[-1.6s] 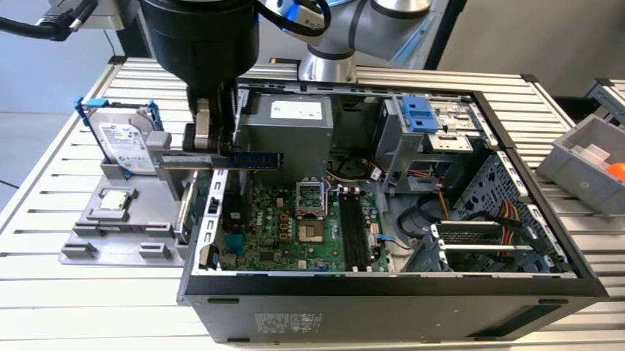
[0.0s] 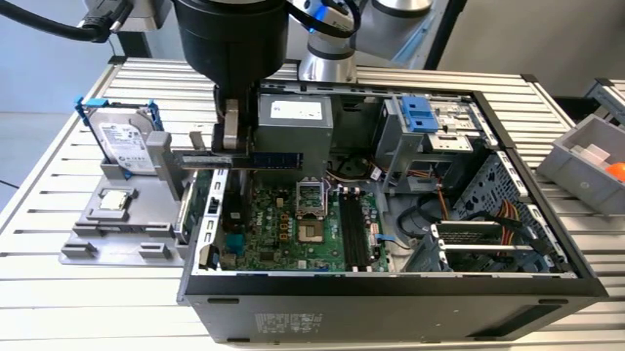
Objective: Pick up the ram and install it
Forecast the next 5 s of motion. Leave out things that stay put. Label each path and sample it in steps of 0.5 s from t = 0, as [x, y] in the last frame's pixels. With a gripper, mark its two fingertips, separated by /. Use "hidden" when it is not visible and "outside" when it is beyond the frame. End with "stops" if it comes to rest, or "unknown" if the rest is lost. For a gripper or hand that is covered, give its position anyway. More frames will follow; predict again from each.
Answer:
blue RAM stick: [241, 161] [247, 161] [252, 161] [257, 161] [263, 161] [265, 161] [267, 161] [267, 161] [269, 161] [271, 161] [275, 161]
gripper: [245, 160]/[245, 160] [252, 160]/[252, 160] [258, 160]/[258, 160] [264, 160]/[264, 160] [269, 160]/[269, 160] [270, 160]/[270, 160] [271, 160]/[271, 160] [271, 160]/[271, 160] [273, 160]/[273, 160] [278, 161]/[278, 161] [282, 161]/[282, 161]

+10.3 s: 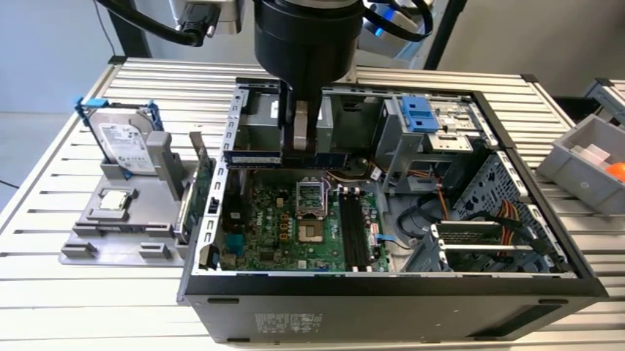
blue RAM stick: [286, 161] [286, 161] [286, 161] [286, 161] [288, 161] [290, 161] [293, 161] [295, 161] stops
gripper: [292, 161]/[292, 161] [292, 161]/[292, 161] [293, 161]/[293, 161] [293, 161]/[293, 161] [293, 161]/[293, 161] [296, 161]/[296, 161] [299, 161]/[299, 161] [301, 161]/[301, 161] stops

